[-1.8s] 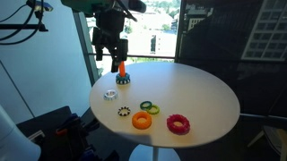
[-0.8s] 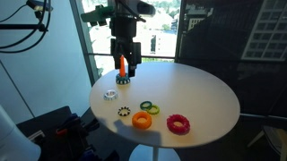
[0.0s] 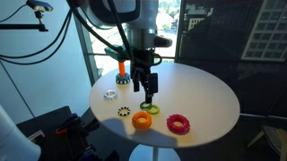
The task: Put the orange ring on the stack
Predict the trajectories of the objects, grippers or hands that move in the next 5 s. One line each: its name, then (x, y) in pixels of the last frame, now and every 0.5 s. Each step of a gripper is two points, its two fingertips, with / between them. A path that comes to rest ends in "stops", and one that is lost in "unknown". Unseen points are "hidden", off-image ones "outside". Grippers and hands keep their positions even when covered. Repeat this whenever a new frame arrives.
orange ring: (142, 120) (142, 120) (142, 120) (142, 120) (142, 120) (143, 121) (144, 122) (146, 122) (147, 115) (144, 99) (138, 83)
gripper: (148, 103)/(137, 92) (148, 109)/(137, 98) (148, 113)/(138, 101) (150, 125)/(141, 111) (149, 132)/(141, 118) (150, 137)/(143, 121) (150, 137)/(143, 123) (148, 134)/(145, 128) (150, 123)/(149, 121) (146, 105)/(145, 104) (141, 88)/(140, 87)

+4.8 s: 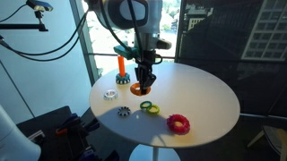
orange ring: (140, 89) (134, 74) (130, 65) (130, 65) (130, 61) (129, 56) (127, 52) (124, 51) (121, 53) stops
gripper: (143, 94)/(142, 93) (137, 78)/(136, 77) (134, 68)/(133, 68) (134, 68)/(133, 68) (133, 67)/(132, 66) (132, 59)/(131, 59) (132, 54)/(131, 54) (128, 53)/(127, 53) (125, 54)/(124, 54) (124, 55)/(123, 55) (124, 56)/(123, 56)

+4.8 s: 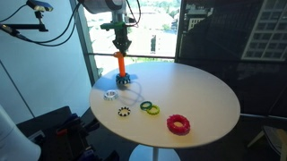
gripper: (124, 56)/(123, 56) (124, 56)/(123, 56) (124, 56)/(123, 56) (124, 56)/(123, 56) (124, 56)/(122, 56) (127, 56)/(119, 55) (129, 55)/(118, 54) (132, 54)/(120, 53) (136, 52)/(124, 53) stops

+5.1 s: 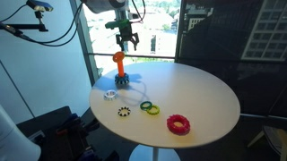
orange ring: (119, 57) (119, 57) (119, 57) (119, 57) (119, 57) (119, 57) (119, 57) (119, 57) (119, 57) (119, 57) (120, 69)
gripper: (135, 51)/(124, 51) (133, 50)/(122, 49) (131, 51)/(120, 50) (132, 52)/(120, 51) (133, 53)/(122, 52) (133, 54)/(122, 54) (134, 53)/(123, 53) (134, 51)/(123, 51) (135, 54)/(124, 53) (134, 55)/(123, 54) (133, 57)/(122, 56)

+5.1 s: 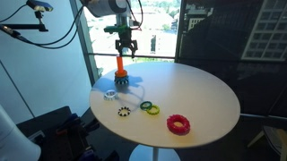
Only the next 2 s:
gripper: (133, 58)/(122, 57) (133, 58)/(122, 57) (129, 54)/(117, 53) (123, 45)/(112, 44) (119, 36)/(107, 35)

